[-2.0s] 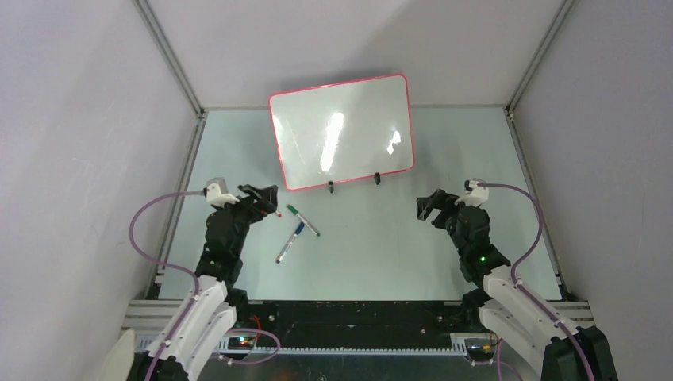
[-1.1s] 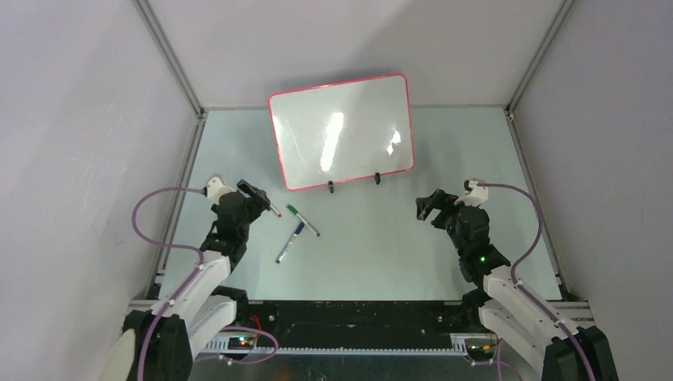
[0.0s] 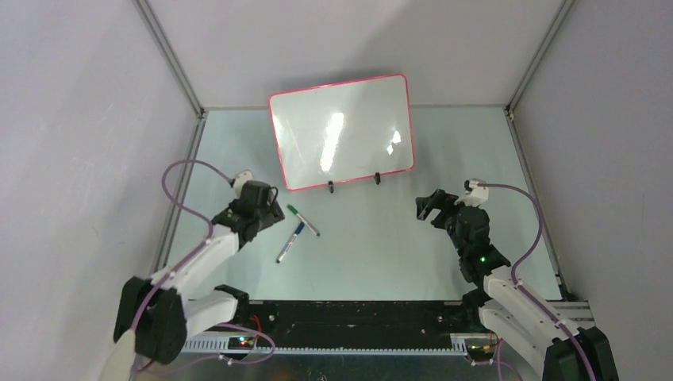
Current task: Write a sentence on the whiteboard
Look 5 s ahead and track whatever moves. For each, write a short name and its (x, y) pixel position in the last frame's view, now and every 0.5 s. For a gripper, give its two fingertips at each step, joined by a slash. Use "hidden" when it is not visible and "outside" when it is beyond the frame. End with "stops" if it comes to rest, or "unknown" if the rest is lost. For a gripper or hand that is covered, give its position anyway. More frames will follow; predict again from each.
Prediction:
white marker body: (289, 244) (289, 244) (298, 237) (308, 230) (327, 218) (345, 206) (354, 204) (363, 203) (361, 206) (359, 214) (359, 215)
blue marker cap: (300, 228) (300, 228) (303, 219) (306, 209) (319, 198) (335, 185) (344, 183) (352, 184) (347, 188) (342, 196) (342, 198)
robot's left gripper: (256, 223)/(277, 214) (275, 233)/(297, 230) (287, 243)/(291, 243) (305, 230)/(305, 230) (325, 214)/(325, 214) (346, 201)/(346, 201) (355, 203)/(355, 203) (363, 201)/(363, 201) (334, 196)/(345, 185) (331, 199)/(344, 193) (339, 204)/(347, 201)
robot's right gripper: (418, 198)/(443, 204) (416, 199)/(441, 204) (416, 199)/(441, 204) (398, 206)/(421, 205) (367, 226)/(384, 213) (359, 232)/(370, 220) (362, 228)/(371, 218) (369, 220)/(370, 218) (369, 223)/(370, 221) (367, 230)/(368, 228) (368, 231)/(369, 229)

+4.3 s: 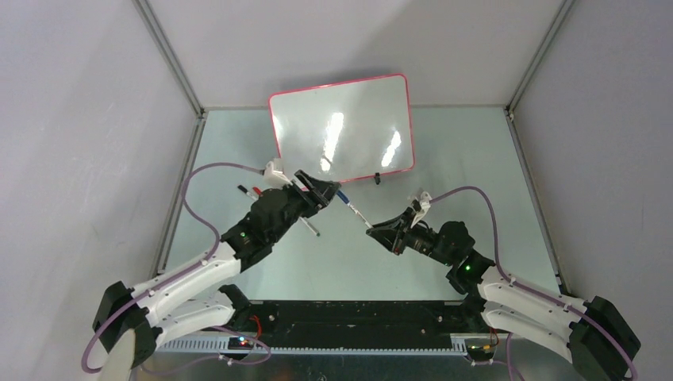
robot's left gripper: (325, 193)/(338, 185) (339, 204)/(347, 201) (338, 202)/(344, 200) (342, 198)/(344, 197) (347, 208)/(348, 207) (344, 198)/(344, 196) (342, 199)/(343, 197) (342, 198)/(342, 196) (341, 197)/(342, 195) (334, 197)/(334, 195) (332, 199)/(332, 198)
robot's right gripper: (367, 229)/(369, 227) (368, 231)/(369, 229) (368, 230)/(369, 229) (368, 231)/(370, 229) (368, 223)/(383, 208) (362, 216)/(373, 209) (355, 217)/(360, 213) (352, 217)/(357, 213) (350, 214)/(355, 210) (346, 212)/(352, 207) (342, 215)/(349, 210)

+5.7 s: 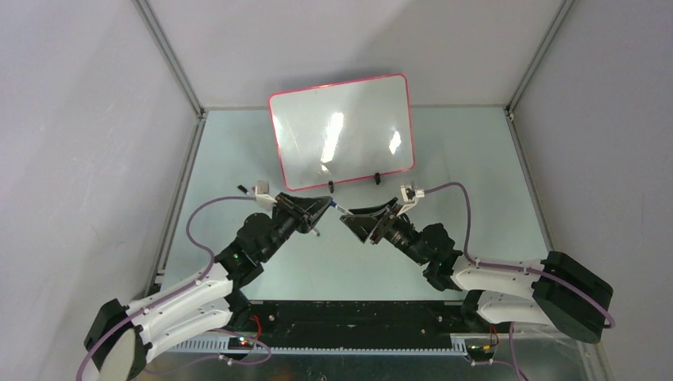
white marker body: (349, 214) (348, 214) (349, 214) (349, 211) (350, 211) (350, 211) (352, 216) (373, 225) (374, 213) (383, 215) (390, 215)
blue marker cap: (330, 202) (329, 202) (330, 202) (330, 200) (332, 199) (332, 199) (326, 202) (290, 204) hidden hidden (277, 229)
robot's left gripper: (330, 200)/(330, 198) (330, 200)/(330, 199) (329, 199)/(329, 197) (330, 199)/(331, 197) (332, 197)/(332, 195) (333, 197)/(333, 195) (329, 201)/(329, 199) (288, 200)/(289, 198) (272, 224)/(273, 222) (270, 231)/(272, 230) (272, 232)/(274, 230)
robot's right gripper: (341, 215)/(347, 210) (339, 215)/(347, 208) (340, 214)/(347, 208) (339, 215)/(347, 209) (340, 214)/(346, 209) (342, 211)/(344, 210) (344, 214)/(345, 214) (368, 225)/(369, 225) (371, 209)/(373, 209) (372, 216)/(374, 215) (385, 211)/(387, 211)

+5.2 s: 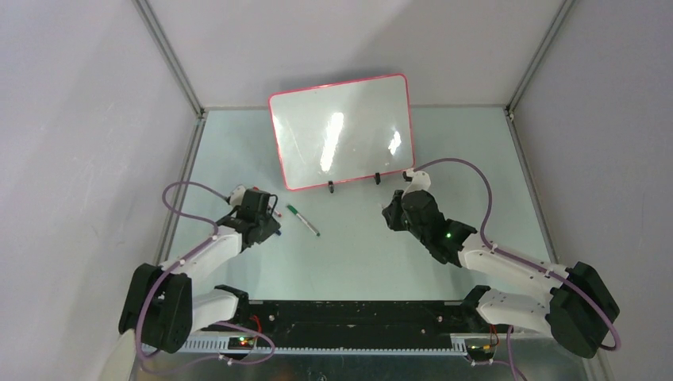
white marker body: (391, 215) (391, 214) (390, 213) (391, 214) (397, 215) (398, 215) (397, 215) (396, 215) (408, 204) (438, 173) (445, 144)
robot's left gripper: (267, 233)/(275, 227) (258, 223)/(280, 207) (256, 201)/(279, 190) (259, 156)/(274, 145) (264, 138)/(277, 130) (274, 146)/(282, 140) (281, 141)/(284, 138) stops
robot's right gripper: (385, 211)/(387, 211) (387, 209)/(389, 209) (386, 209)/(388, 209) (385, 213)/(387, 213) (392, 212)/(394, 212) (394, 213)/(396, 213) (393, 211)/(395, 211) (392, 211)/(394, 211) (394, 210)/(396, 210) (439, 163)/(440, 165) (435, 143)/(436, 144)

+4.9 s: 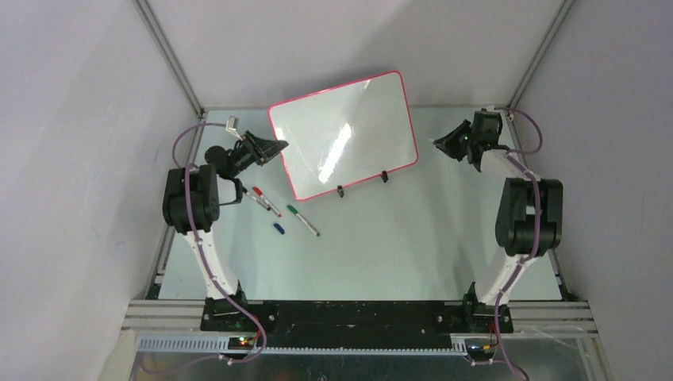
white marker body: (446, 145) (435, 132) (432, 142) (435, 154) (438, 155) (441, 155) (446, 154) (461, 147) (463, 143) (443, 157) (442, 166)
red-framed whiteboard: (345, 135) (345, 135) (345, 136) (348, 141) (351, 149) (353, 155) (355, 160) stops
robot's left gripper: (285, 144)/(286, 142) (285, 144)/(286, 142) (285, 143)/(286, 142) (288, 143)/(288, 143) (290, 148)/(291, 148) (299, 152)/(300, 152) (306, 156)/(307, 155) (290, 156)/(293, 153) (276, 161)/(287, 159) (243, 163)/(264, 157) (217, 190)/(238, 172)
robot's right gripper: (436, 143)/(437, 145) (423, 132)/(424, 134) (416, 142)/(417, 143) (420, 154)/(421, 156) (423, 155)/(424, 157) (425, 153)/(426, 155) (430, 154)/(432, 156) (451, 147)/(453, 149) (454, 140)/(456, 141) (436, 152)/(439, 153) (438, 162)/(441, 163)

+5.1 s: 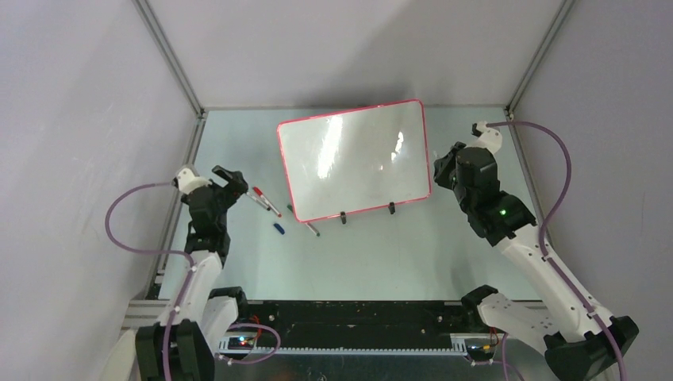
white marker body: (442, 167) (434, 172) (427, 174) (409, 179) (396, 179) (390, 181) (389, 182) (369, 163) (347, 147) (312, 130) (307, 136)
robot's left gripper: (217, 191)/(238, 173) (214, 184)/(237, 168) (223, 194)/(245, 181) (230, 191)/(253, 181) (236, 188)/(259, 179) (243, 186)/(266, 179) (246, 186)/(268, 180) (260, 184)/(276, 181) (263, 170)/(283, 168) (266, 165)/(284, 164) (270, 164)/(286, 163)
robot's right gripper: (438, 162)/(440, 163) (429, 167)/(431, 167) (425, 165)/(427, 166) (402, 179)/(405, 179) (395, 176)/(398, 176) (387, 179)/(390, 179) (386, 179)/(389, 179) (361, 161)/(363, 160) (343, 145)/(345, 144) (304, 132)/(306, 131) (305, 138)/(308, 137)

